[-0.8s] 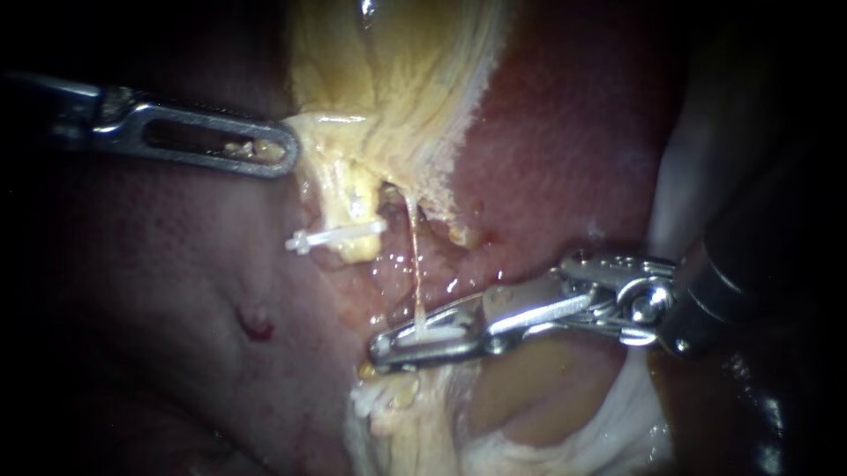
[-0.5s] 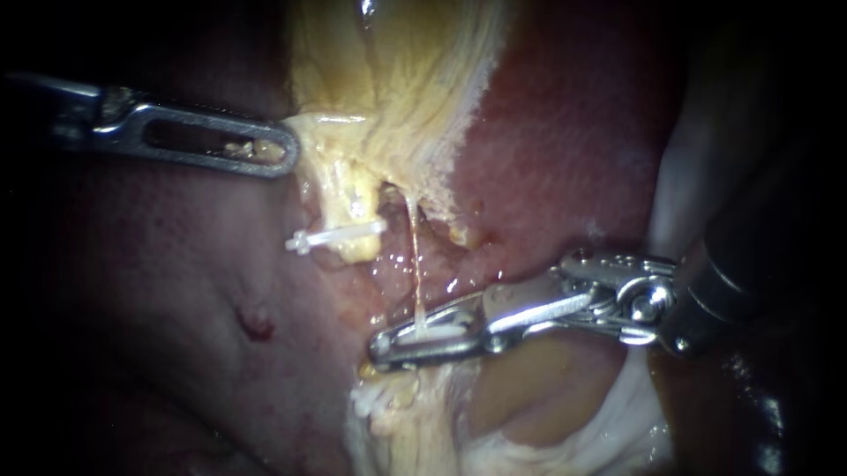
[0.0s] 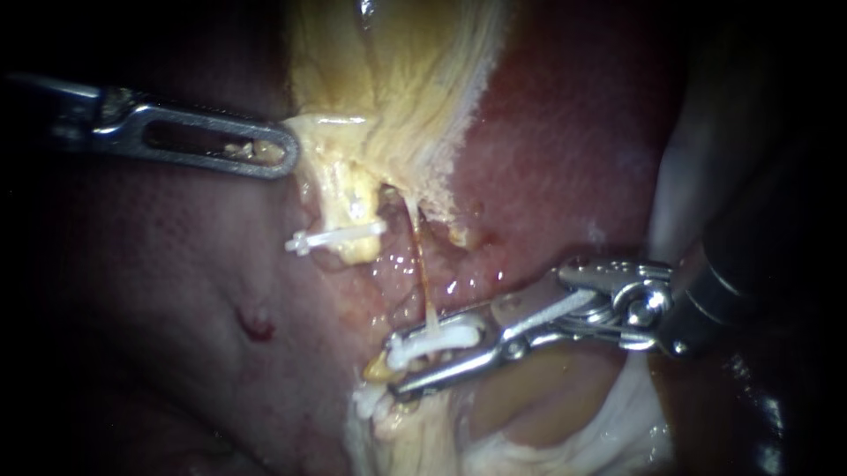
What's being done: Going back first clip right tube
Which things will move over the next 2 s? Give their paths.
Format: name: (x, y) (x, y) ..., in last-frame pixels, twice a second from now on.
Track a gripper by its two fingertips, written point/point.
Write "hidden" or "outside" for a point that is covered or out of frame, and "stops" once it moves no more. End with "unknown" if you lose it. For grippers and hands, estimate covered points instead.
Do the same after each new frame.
white surgical clip: (433, 342) (430, 325) (426, 325) (427, 325) (443, 328)
yellowish gallbladder: (388, 100) (388, 100) (388, 100) (391, 102) (405, 106)
left gripper: (296, 155)/(292, 145) (296, 155)/(292, 145) (295, 155)/(291, 146) (304, 160)/(300, 151) (345, 177)/(341, 167)
right gripper: (388, 341)/(394, 391) (390, 307)/(393, 374) (458, 264)/(464, 338) (514, 230)/(521, 309) (519, 227)/(527, 307)

